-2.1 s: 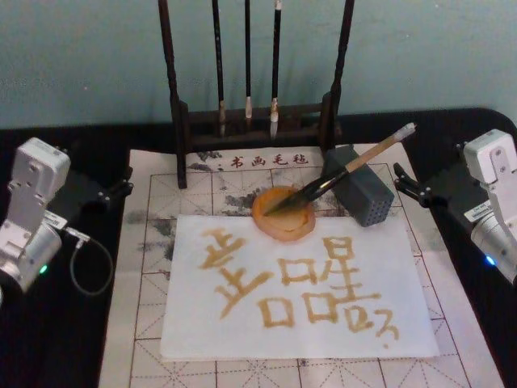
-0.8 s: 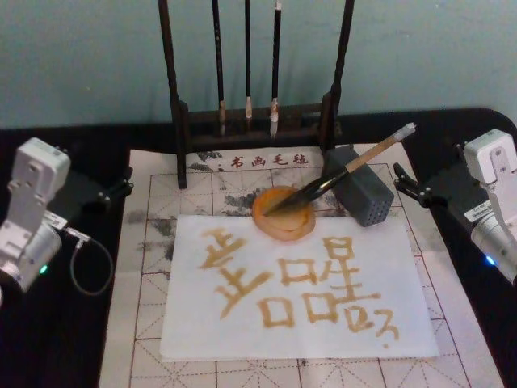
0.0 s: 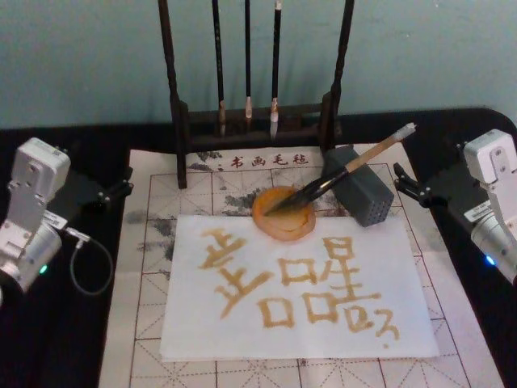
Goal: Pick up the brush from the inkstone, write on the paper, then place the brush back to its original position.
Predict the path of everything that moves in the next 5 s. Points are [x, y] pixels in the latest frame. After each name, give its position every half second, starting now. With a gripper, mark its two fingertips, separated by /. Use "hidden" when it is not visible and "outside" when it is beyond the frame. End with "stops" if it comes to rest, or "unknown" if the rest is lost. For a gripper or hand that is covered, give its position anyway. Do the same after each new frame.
robot's right gripper: [398, 165]/[445, 138] [398, 165]/[445, 138] [398, 165]/[445, 138] [397, 164]/[444, 140] [386, 162]/[429, 152] [378, 150]/[413, 159] [369, 135]/[397, 154] [361, 131]/[387, 154] [356, 129]/[382, 153] [356, 129]/[382, 152] [361, 133]/[376, 147]

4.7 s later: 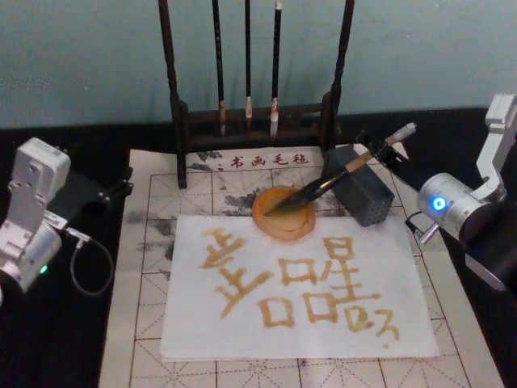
large calligraphy brush with wooden handle: [336, 175] [336, 174] [335, 173] [335, 167] [335, 162] [334, 147] [334, 145] [342, 145] [352, 144] [364, 155] [382, 173]
robot's right gripper: [357, 130]/[380, 150] [364, 136]/[374, 145] [367, 139]/[373, 143] [367, 139]/[373, 144] [362, 125]/[368, 130] [354, 103]/[361, 105] [347, 101]/[355, 100] [352, 105]/[361, 103] [363, 102]/[373, 99] [373, 110]/[382, 107] [393, 132]/[402, 128]

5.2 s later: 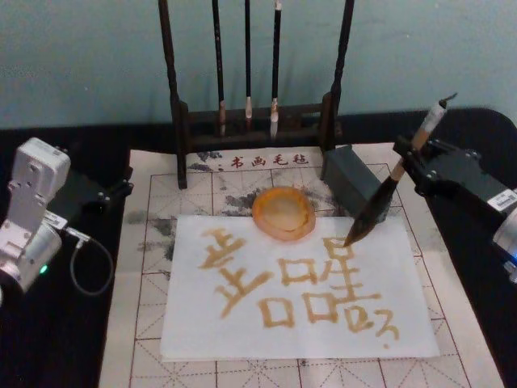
large calligraphy brush with wooden handle: [392, 181] [402, 185] [402, 185] [405, 187] [422, 200] [439, 222] [435, 238] [434, 240] [439, 246] [440, 257] [437, 267]
robot's right gripper: [401, 139]/[410, 135] [411, 144]/[420, 140] [411, 145]/[420, 141] [411, 145]/[420, 142] [433, 161]/[442, 155] [450, 193]/[460, 185] [438, 211]/[448, 202] [432, 210]/[442, 202] [440, 217]/[450, 208] [439, 226]/[448, 217] [433, 235]/[443, 226]

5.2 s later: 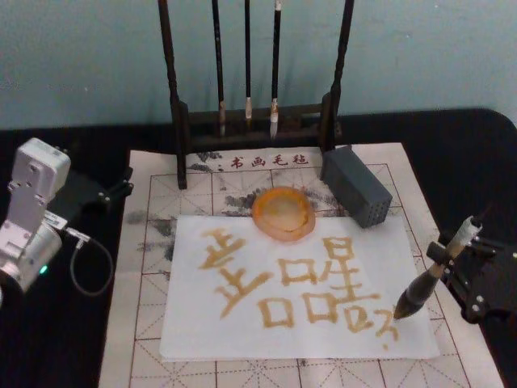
large calligraphy brush with wooden handle: [435, 271] [435, 285] [450, 280] [460, 276] [454, 268] [445, 269] [443, 274] [446, 280] [444, 259] [441, 239] [428, 213]
robot's right gripper: [433, 245]/[442, 235] [432, 259]/[441, 248] [447, 254]/[457, 243] [457, 249]/[467, 239] [452, 242]/[462, 231] [441, 242]/[451, 232] [438, 249]/[447, 239] [443, 260]/[452, 249] [445, 263]/[453, 251] [451, 225]/[460, 214] [443, 169]/[452, 163]

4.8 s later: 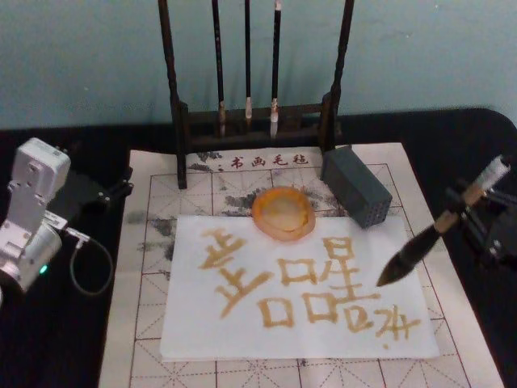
large calligraphy brush with wooden handle: [439, 226] [412, 194] [387, 167] [376, 163] [375, 163] [368, 160] [355, 152] [348, 152] [345, 157] [343, 161] [341, 164]
robot's right gripper: [448, 193]/[458, 185] [430, 140]/[438, 137] [408, 115]/[414, 116] [400, 113]/[406, 115] [401, 113]/[407, 115] [399, 113]/[404, 116] [382, 104]/[387, 108] [379, 108]/[384, 113] [375, 117]/[380, 122] [371, 123]/[376, 129] [370, 126]/[376, 131]

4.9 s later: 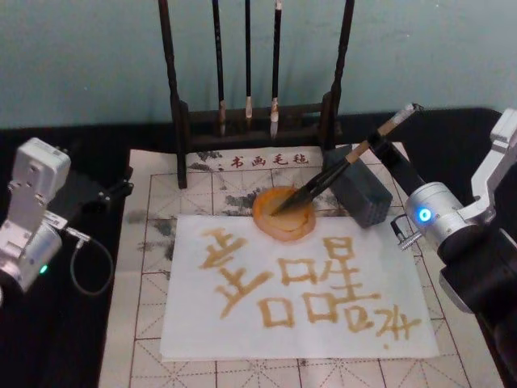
robot's right gripper: [371, 126]/[376, 131] [370, 125]/[376, 131] [364, 119]/[380, 136] [360, 115]/[384, 140] [368, 125]/[392, 150] [381, 149]/[409, 168] [363, 183]/[406, 175] [350, 214]/[394, 191] stops

